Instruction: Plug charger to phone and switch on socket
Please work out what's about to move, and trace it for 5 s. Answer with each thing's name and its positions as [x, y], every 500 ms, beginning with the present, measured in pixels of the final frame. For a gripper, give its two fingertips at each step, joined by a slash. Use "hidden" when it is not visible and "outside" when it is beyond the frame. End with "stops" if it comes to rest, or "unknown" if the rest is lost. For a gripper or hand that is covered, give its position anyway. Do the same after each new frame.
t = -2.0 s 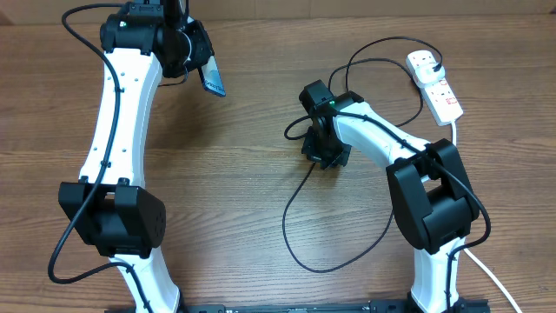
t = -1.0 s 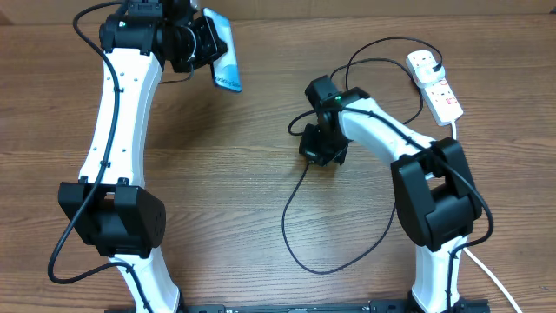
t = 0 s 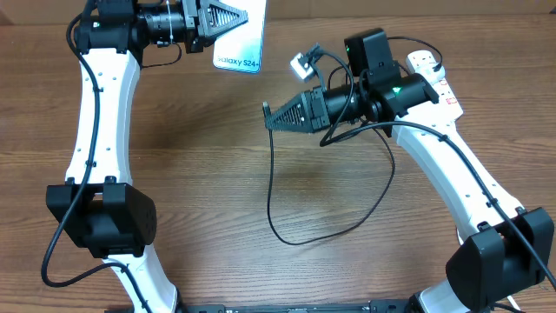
Galaxy smartphone: [241, 24] [243, 24] [254, 25] stops
black charger cable: [347, 134] [342, 129] [338, 128] [337, 126] stops
robot's left gripper: [243, 19]/[243, 18] [248, 20]/[248, 19] [258, 22]/[259, 22] stops
robot's right gripper: [269, 124]/[269, 124] [264, 108]/[264, 108] [253, 106]/[253, 106] [253, 103]/[253, 103] [252, 97]/[252, 97] stops

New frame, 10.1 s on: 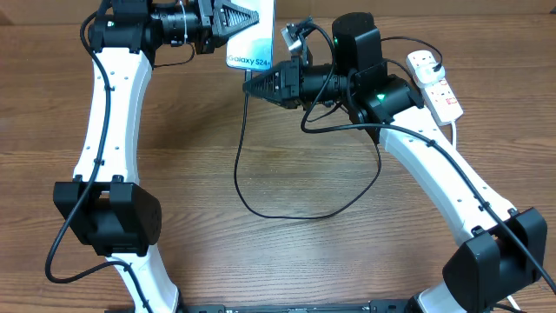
Galaxy smartphone: [250, 23] [254, 25] [223, 34] [257, 84] [260, 90] [263, 94] [264, 92] [262, 93] [264, 95] [262, 97] [259, 99]
black charger cable: [334, 122] [334, 122] [328, 124] [335, 135] stops
robot's left gripper: [256, 22]/[256, 22] [256, 23]/[256, 23] [227, 36]/[227, 36] [262, 82]/[262, 82] [266, 94]/[266, 94] [265, 92]/[265, 92] [266, 89]/[267, 89] [263, 91]/[265, 90] [259, 93]/[264, 91] [253, 97]/[258, 95] [247, 100]/[254, 97]
robot's right gripper: [248, 85]/[249, 86] [248, 75]/[260, 83] [251, 76]/[269, 87] [255, 83]/[275, 94] [256, 85]/[276, 97] [256, 85]/[276, 97] [256, 85]/[276, 97] [256, 85]/[276, 97] [257, 86]/[277, 98] [258, 89]/[278, 101] [288, 107]/[316, 120]

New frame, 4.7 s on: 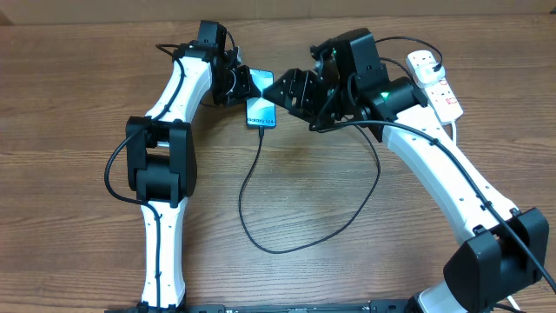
robot's left gripper: [250, 98]/[257, 95] [244, 101]/[253, 97] [239, 104]/[248, 101] [213, 83]/[224, 80] [193, 80]/[232, 70] [179, 41]/[231, 37] [148, 118]/[206, 112] [158, 131]/[210, 121] [173, 125]/[220, 115] stops
robot's right gripper: [269, 97]/[292, 110] [300, 113]/[332, 126] [310, 114]/[345, 127] [312, 104]/[351, 116] [311, 105]/[351, 117] [313, 81]/[352, 95] [314, 85]/[354, 100] [318, 97]/[360, 104] [422, 41]/[466, 56] [461, 44]/[486, 54] [467, 67]/[467, 67]

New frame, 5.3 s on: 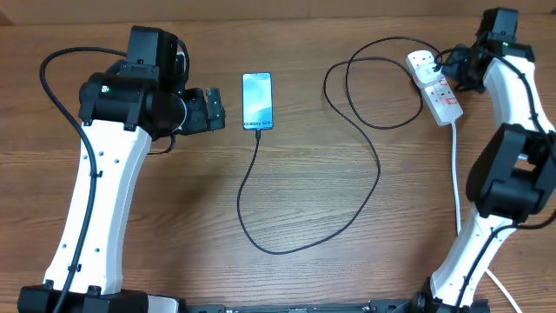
robot's right gripper: [453, 75]/[453, 75] [457, 81]/[457, 81] [449, 71]/[466, 88] [449, 77]/[475, 98] [447, 80]/[475, 100] [446, 81]/[476, 103] [451, 81]/[480, 104] [448, 83]/[477, 107] [442, 83]/[471, 107] [441, 90]/[469, 114] [486, 54]/[524, 88]

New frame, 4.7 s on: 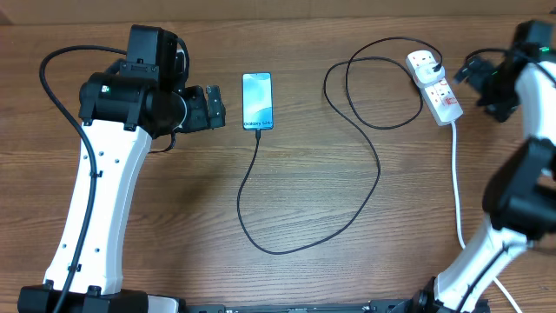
robot's right gripper: [460, 77]/[490, 105] [478, 69]/[522, 102] [461, 140]/[509, 171] [453, 170]/[501, 201] [450, 170]/[497, 201] [431, 175]/[473, 198] [414, 185]/[456, 193] [410, 174]/[453, 176] [408, 168]/[452, 168] [405, 170]/[448, 172] [399, 175]/[447, 172]

